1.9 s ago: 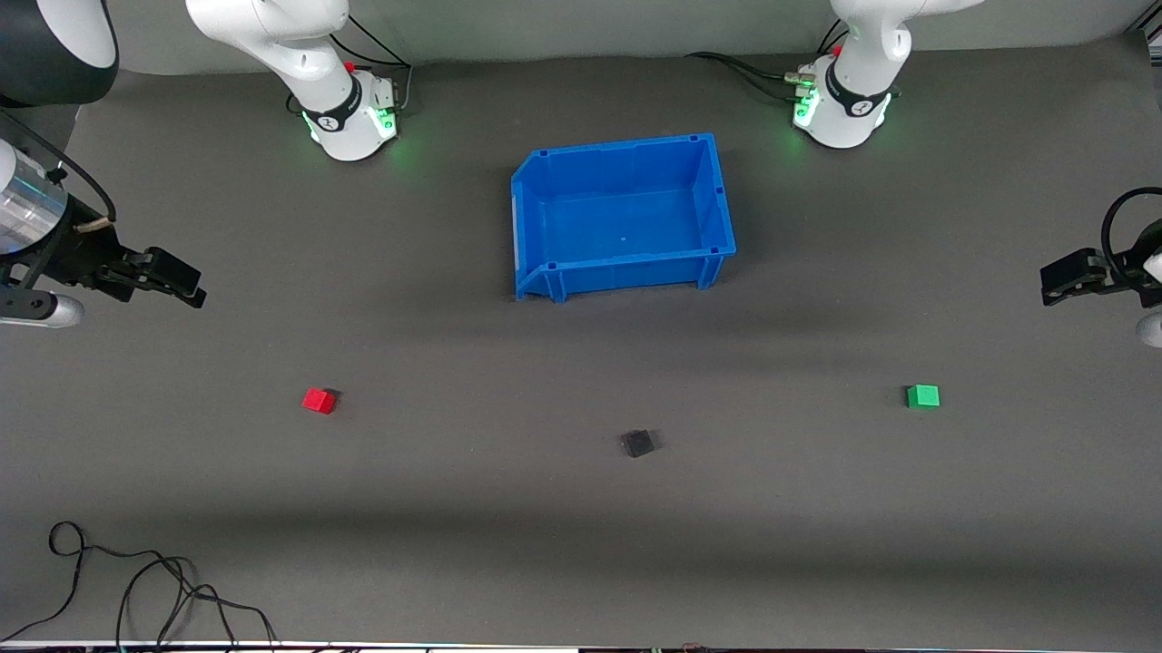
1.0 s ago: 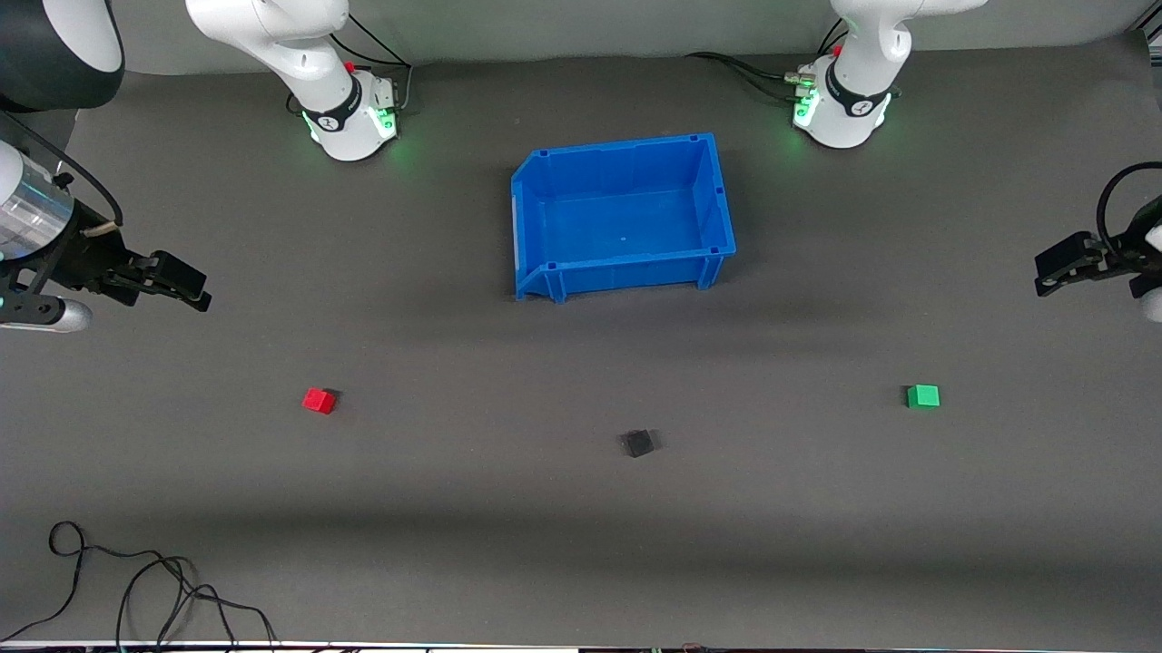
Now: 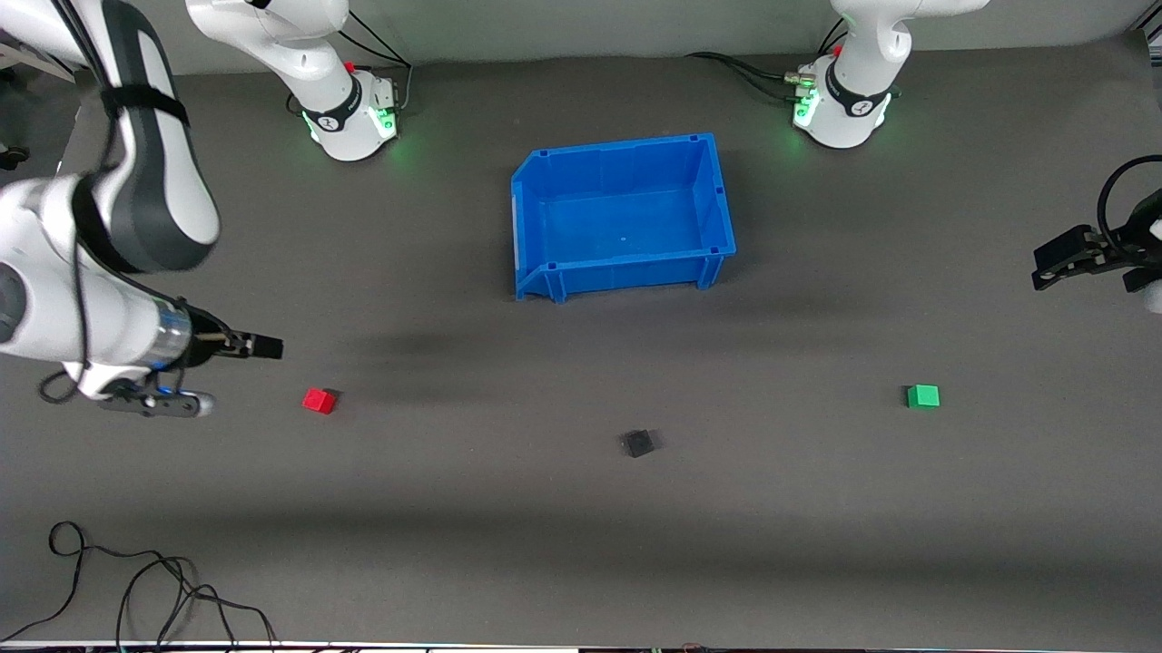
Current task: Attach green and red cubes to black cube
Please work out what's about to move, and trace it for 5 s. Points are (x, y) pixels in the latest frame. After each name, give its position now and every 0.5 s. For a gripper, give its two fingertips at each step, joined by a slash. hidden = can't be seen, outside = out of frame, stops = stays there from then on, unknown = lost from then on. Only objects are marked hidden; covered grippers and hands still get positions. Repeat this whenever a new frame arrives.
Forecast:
red cube: (320, 401) (320, 401) (320, 401) (320, 401) (316, 402) (304, 408) (331, 428) (422, 426) (483, 429) (532, 435) (580, 441)
robot's left gripper: (1039, 283)/(1124, 284) (1039, 283)/(1124, 284) (1036, 284)/(1120, 285) (1037, 284)/(1121, 285) (1075, 294)/(1154, 284) (1088, 331)/(1134, 283) (1057, 366)/(1069, 306) (1000, 416)/(997, 360) (964, 424)/(958, 373) (932, 429)/(926, 382) (931, 419)/(928, 400)
robot's right gripper: (224, 347)/(280, 353) (246, 379)/(288, 387) (277, 401)/(314, 414) (290, 403)/(325, 416) (302, 404)/(322, 412) (294, 410)/(312, 417) (301, 434)/(318, 447) (419, 422)/(429, 441) (478, 425)/(484, 446) (532, 425)/(537, 446) (574, 436)/(577, 456)

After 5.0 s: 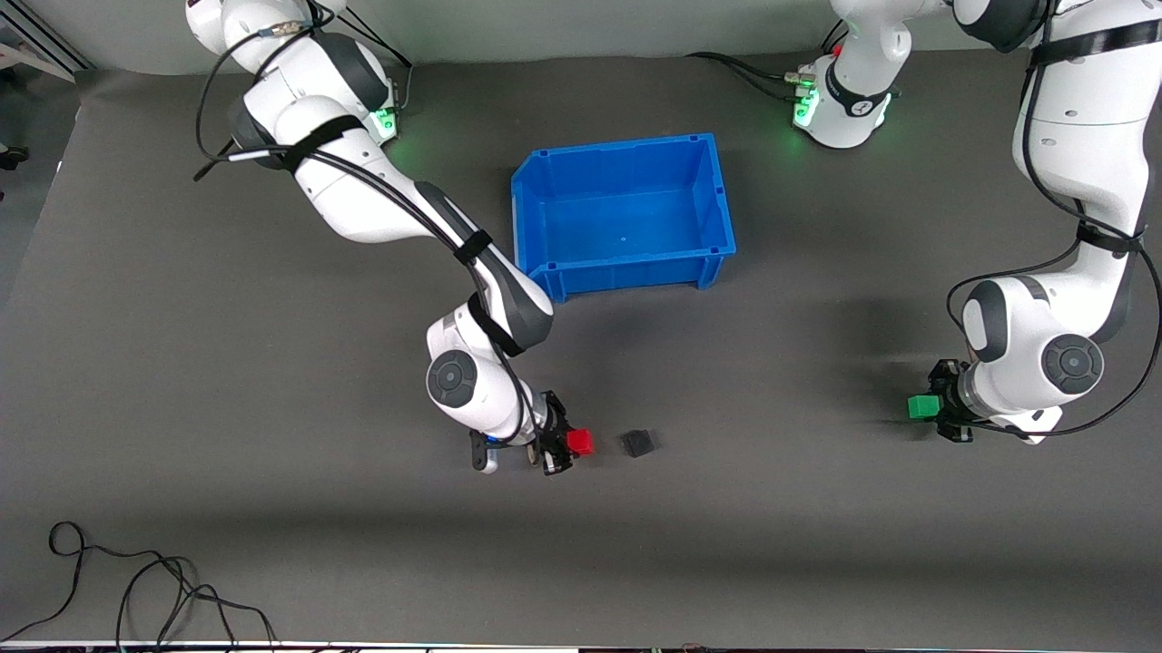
red cube: (579, 441) (603, 443) (607, 441) (611, 444) (615, 441) (619, 437) (610, 437) stops
green cube: (922, 406) (937, 414) (879, 427) (768, 431) (709, 442) (664, 432) (652, 430) (648, 429) stops
robot's left gripper: (931, 419)/(928, 399) (947, 427)/(943, 406) (882, 438)/(878, 416) (773, 445)/(769, 424) (713, 455)/(710, 436) (671, 445)/(669, 427) (659, 441)/(657, 423) (651, 449)/(650, 412) (716, 478)/(714, 427) (863, 474)/(878, 416) (998, 382)/(1042, 331)
robot's right gripper: (573, 435)/(575, 456) (595, 436)/(597, 456) (600, 433)/(602, 454) (601, 439)/(603, 459) (609, 434)/(611, 454) (612, 430)/(614, 450) (609, 431)/(612, 452) (603, 421)/(608, 469) (540, 434)/(550, 487) (428, 399)/(458, 445) (329, 383)/(373, 424)

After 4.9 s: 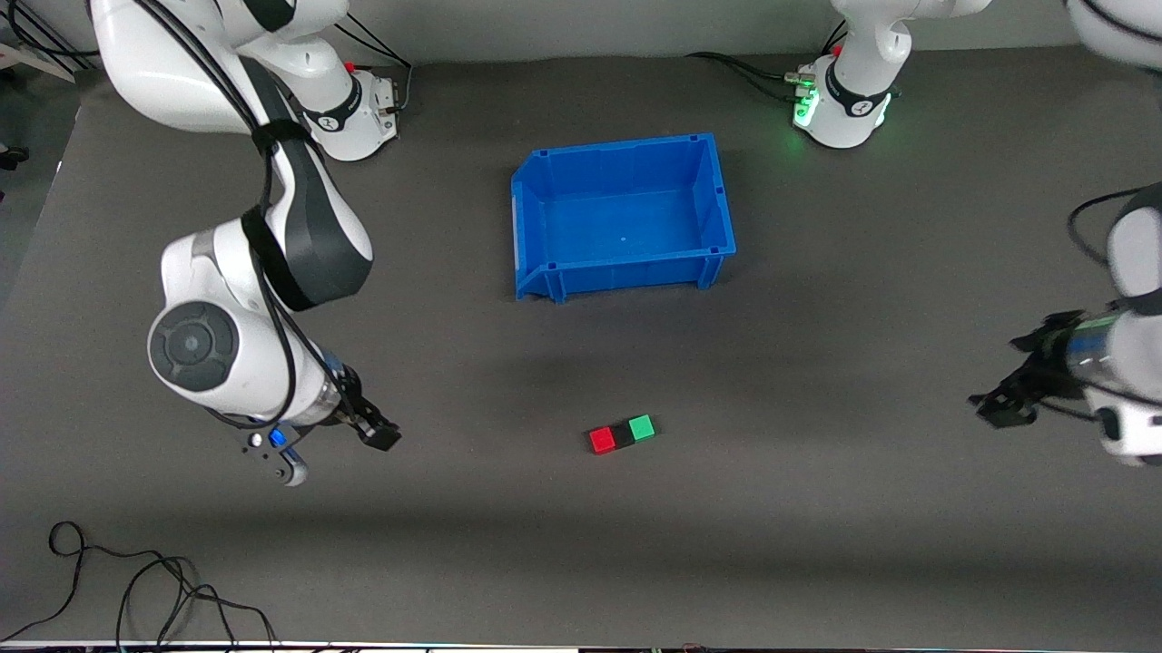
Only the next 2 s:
robot's left gripper: (977, 400)/(1016, 348) (1070, 325)/(1129, 284) (1060, 302)/(1135, 282) (1052, 292)/(1132, 284) (1031, 261)/(1112, 256)
robot's right gripper: (350, 387)/(390, 430) (251, 343)/(305, 376) (191, 305)/(254, 327) (130, 265)/(191, 274) (121, 268)/(186, 271)

